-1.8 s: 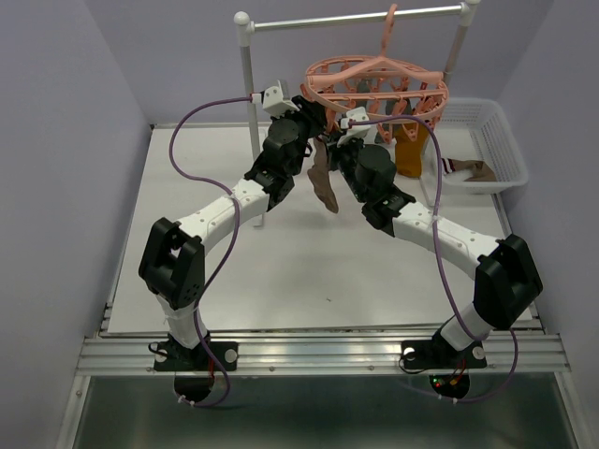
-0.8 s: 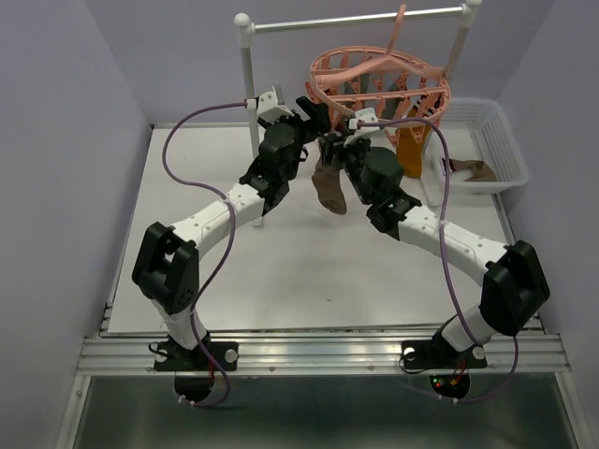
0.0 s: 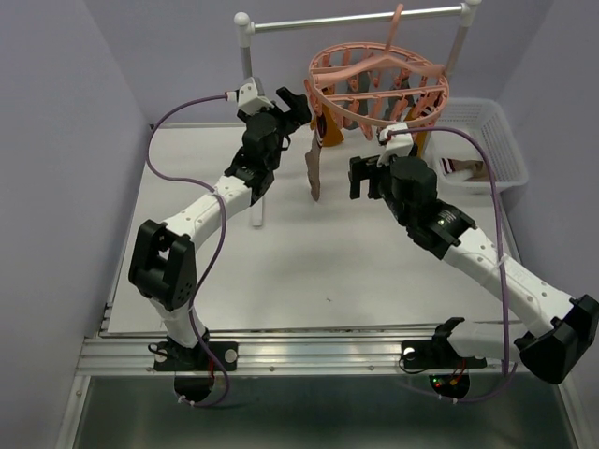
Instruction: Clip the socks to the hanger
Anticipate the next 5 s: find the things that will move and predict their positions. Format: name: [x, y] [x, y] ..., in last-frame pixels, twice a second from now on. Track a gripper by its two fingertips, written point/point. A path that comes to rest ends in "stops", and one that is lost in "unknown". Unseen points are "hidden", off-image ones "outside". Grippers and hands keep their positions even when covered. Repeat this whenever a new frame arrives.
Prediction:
brown sock with striped cuff: [314, 159] [318, 152] [314, 151] [311, 147] stops
robot's left gripper: [277, 109]/[304, 97] [280, 105]/[309, 96] [268, 116]/[297, 105] [250, 125]/[282, 117] [274, 132]/[305, 145] [312, 136]/[335, 157] [327, 120]/[349, 139] [322, 119]/[344, 137] [328, 114]/[348, 129] [333, 115]/[345, 124] [336, 115]/[344, 121]
robot's right gripper: [351, 171]/[386, 163] [405, 166]/[445, 169] [446, 145]/[486, 150] [422, 126]/[460, 117] [394, 115]/[427, 98] [380, 111]/[404, 89] [374, 120]/[392, 103] stops

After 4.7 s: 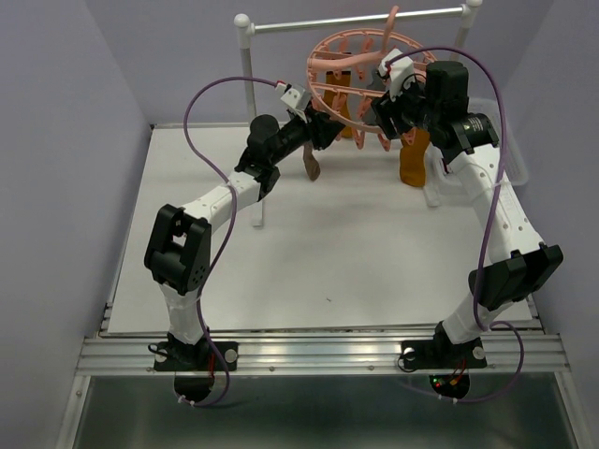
robot's left gripper: [335, 116]/[344, 122] [338, 115]/[345, 119] [338, 119]/[346, 124] [338, 124]/[347, 128] [337, 123]/[346, 127] [335, 122]/[343, 127] [321, 144]/[341, 162] [322, 125]/[341, 143] [324, 119]/[341, 132] [327, 118]/[342, 129] [331, 117]/[344, 126]
robot's right gripper: [373, 120]/[391, 103] [373, 118]/[391, 102] [376, 117]/[401, 100] [373, 132]/[394, 103] [356, 136]/[367, 114] [355, 131]/[357, 127] stops

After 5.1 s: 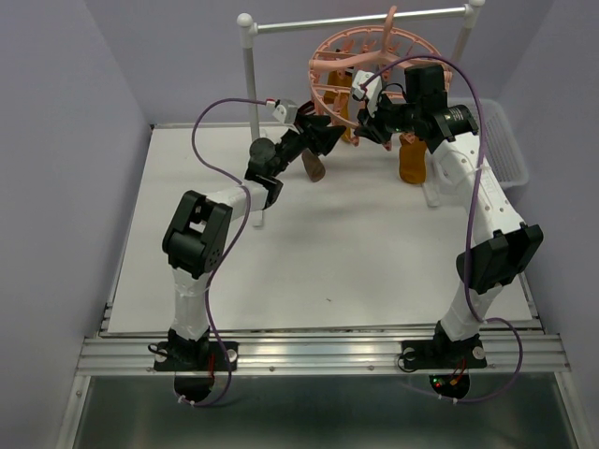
robot's right gripper: [356, 130]/[358, 125] [356, 130]/[358, 126] [356, 130]/[358, 126] [357, 130]/[359, 126] [356, 130]/[358, 126] [361, 130]/[370, 118] [377, 122]/[406, 94] [443, 105]/[482, 112] [474, 140]/[501, 158] [453, 160]/[482, 161] [454, 169]/[478, 165]

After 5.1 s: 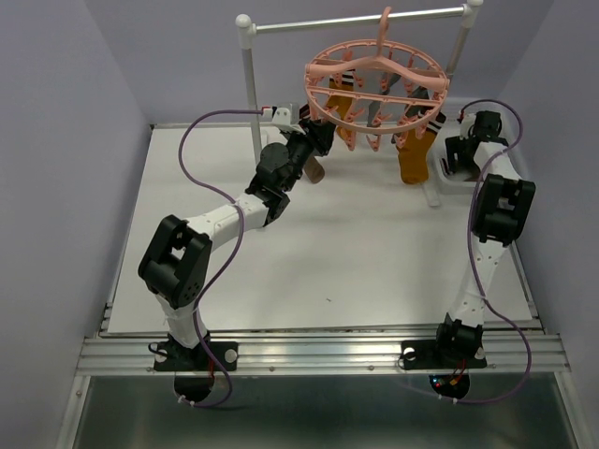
brown sock with striped cuff: [469, 170] [467, 168] [481, 165] [480, 171] [481, 172] [480, 173] [480, 173] [480, 173] [478, 172] [475, 170] [479, 160]
robot's right gripper: [454, 169]/[477, 165] [470, 165]/[470, 165] [497, 146]/[497, 146] [491, 166]/[497, 166] [482, 157]/[493, 155] [467, 173]/[475, 171] [472, 174]/[485, 172] [482, 172]/[494, 169] [476, 173]/[482, 172] [468, 169]/[468, 169] [476, 144]/[476, 144]

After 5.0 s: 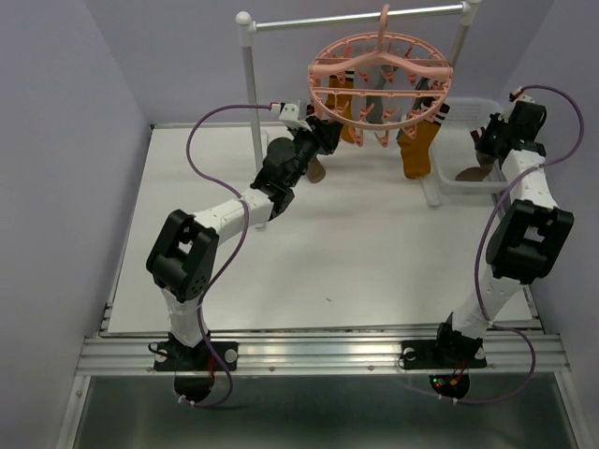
brown sock with striped cuff: [479, 159] [474, 148] [445, 141] [396, 167] [362, 191] [350, 184] [349, 171] [341, 171] [340, 169] [342, 178] [344, 181]
robot's left gripper: [334, 120]/[342, 121] [332, 120]/[340, 120] [330, 119]/[338, 119] [329, 116]/[337, 116] [328, 115]/[336, 114] [330, 114]/[337, 112] [328, 109]/[336, 108] [325, 102]/[332, 100] [328, 105]/[334, 102] [328, 113]/[335, 110] [328, 113]/[335, 111]
robot's right gripper: [477, 143]/[477, 143] [479, 122]/[479, 122] [463, 109]/[463, 109] [395, 142]/[395, 142] [366, 162]/[366, 162] [340, 166]/[340, 166] [346, 150]/[346, 150] [346, 146]/[346, 146] [340, 150]/[340, 150] [341, 156]/[341, 156] [344, 157]/[344, 157]

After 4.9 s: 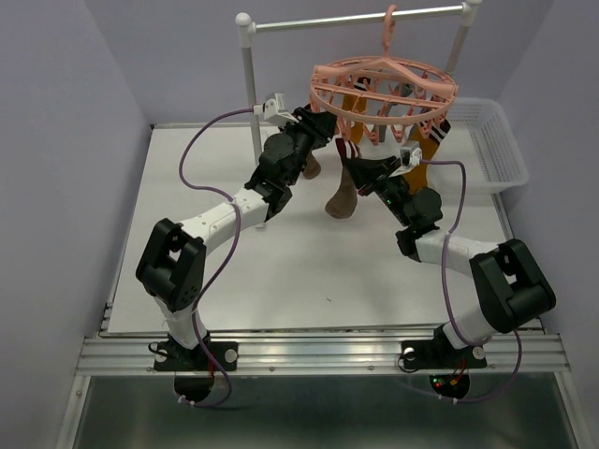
brown sock with striped cuff: [344, 181] [343, 180] [343, 178] [343, 180] [343, 179] [350, 186] [343, 175] [341, 177] [342, 175] [341, 170] [341, 169]
robot's left gripper: [328, 113]/[335, 111] [329, 113]/[335, 111] [329, 114]/[335, 112] [329, 115]/[336, 112] [329, 115]/[336, 112] [329, 115]/[336, 112] [330, 116]/[337, 113] [332, 117]/[339, 114] [333, 117]/[339, 115] [333, 118]/[340, 115] [328, 124]/[347, 118]
robot's right gripper: [344, 157]/[344, 157] [341, 159]/[341, 159] [341, 158]/[341, 158] [341, 159]/[341, 159] [341, 158]/[341, 158] [348, 163]/[348, 163] [342, 155]/[342, 155] [341, 153]/[341, 153] [341, 152]/[341, 152] [340, 148]/[340, 148] [340, 145]/[340, 145]

